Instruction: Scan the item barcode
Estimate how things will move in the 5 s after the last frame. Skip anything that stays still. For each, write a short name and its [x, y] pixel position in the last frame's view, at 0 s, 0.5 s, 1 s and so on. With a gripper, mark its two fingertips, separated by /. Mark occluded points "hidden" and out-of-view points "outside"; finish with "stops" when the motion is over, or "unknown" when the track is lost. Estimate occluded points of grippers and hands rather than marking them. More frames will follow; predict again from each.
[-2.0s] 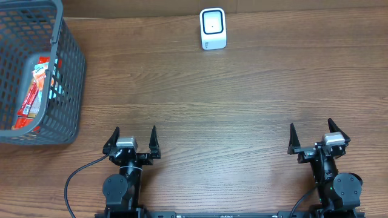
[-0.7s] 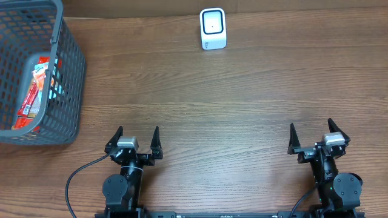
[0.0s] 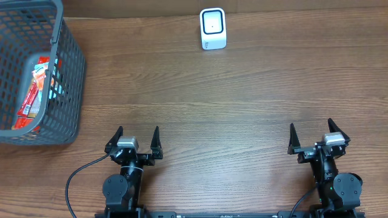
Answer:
robot's left gripper: [123, 127]/[155, 128] [123, 127]/[155, 128] [123, 127]/[155, 128] [123, 127]/[155, 128] [123, 127]/[155, 128] [123, 127]/[155, 128] [122, 128]/[153, 128] [110, 133]/[142, 127] [92, 138]/[129, 131] [84, 123]/[128, 121] [85, 60]/[121, 58]

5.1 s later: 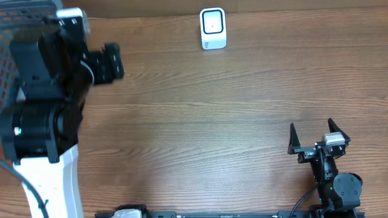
teal and orange snack packet: hidden hidden [45, 82] [45, 82] [45, 82] [45, 82] [45, 82] [42, 81] [26, 62] [1, 31] [67, 19]
green-lidded jar: hidden hidden hidden hidden hidden hidden hidden hidden hidden [8, 50] [84, 27]
robot's left gripper: [75, 48]/[115, 44] [32, 27]/[80, 15] [20, 48]/[60, 33] [9, 61]/[45, 43] outside/[28, 64] [27, 86]/[53, 73] [42, 91]/[66, 80] [48, 92]/[66, 86] [48, 92]/[62, 87] outside/[9, 41] [70, 28]/[94, 28]

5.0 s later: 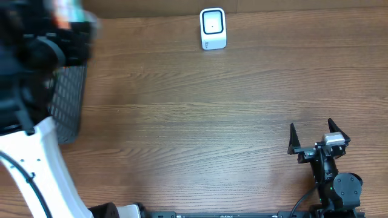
teal and orange snack packet: [67, 19] [195, 42] [255, 91] [268, 103] [272, 105] [275, 108] stops
green-lidded jar: [84, 27] [197, 63] [249, 105] [261, 112] [266, 113] stops
robot's left gripper: [70, 28]/[94, 28] [185, 54]/[203, 61] [242, 94]/[256, 103] [254, 105]/[268, 113] [258, 107]/[271, 115] [256, 108]/[276, 119] [253, 107]/[278, 120] [256, 98]/[282, 112] [259, 96]/[282, 110] [258, 101]/[280, 115] [260, 97]/[278, 108]

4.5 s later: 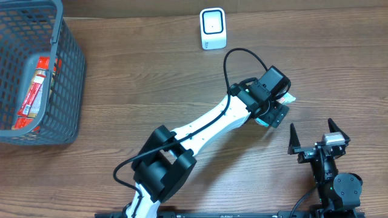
teal and orange snack packet: [275, 108] [275, 108] [275, 108] [275, 108] [269, 106] [238, 117] [226, 128] stops
robot's left gripper: [258, 101]/[280, 115] [260, 97]/[278, 108] [257, 92]/[281, 108] [258, 99]/[278, 112] [263, 101]/[272, 107] [220, 119]/[228, 120] [212, 133]/[240, 135] [206, 96]/[237, 99] [68, 22]/[107, 15] outside/[3, 45] outside/[20, 77]

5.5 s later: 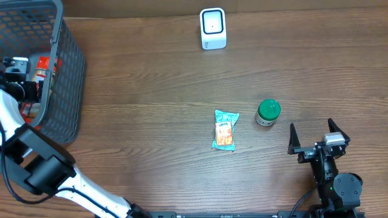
thin red sachet: [31, 96] [33, 96] [36, 96] [36, 96] [35, 96] [36, 95] [38, 95] [39, 95] [39, 95] [39, 95] [33, 94]
robot's left gripper: [14, 86]/[45, 88] [32, 90]/[59, 92] [38, 93]/[52, 92] [31, 95]/[58, 92] [32, 97]/[56, 93] [38, 93]/[47, 92] outside outside/[6, 54] [19, 86]/[47, 79] [34, 99]/[59, 91] [42, 94]/[43, 93]

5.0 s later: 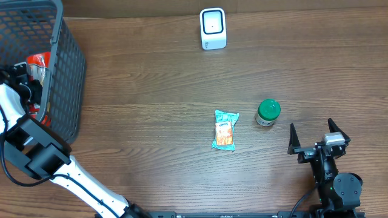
orange-ended spaghetti pack: [39, 90] [33, 86] [15, 76] [24, 67] [85, 69] [167, 113] [177, 120] [187, 126] [193, 130] stops
thin red sachet: [33, 94] [27, 91] [19, 85] hidden [74, 75] [162, 112] [174, 117] [185, 121] [193, 124] [195, 124] [197, 125]
robot's left gripper: [42, 94]/[43, 93] [40, 93]/[42, 92] outside outside [97, 68]/[100, 67] [169, 112]/[171, 112] [192, 122]/[194, 121] [191, 120]/[194, 119] [183, 123]/[210, 120] [167, 88]/[198, 86] [102, 37]/[141, 29]

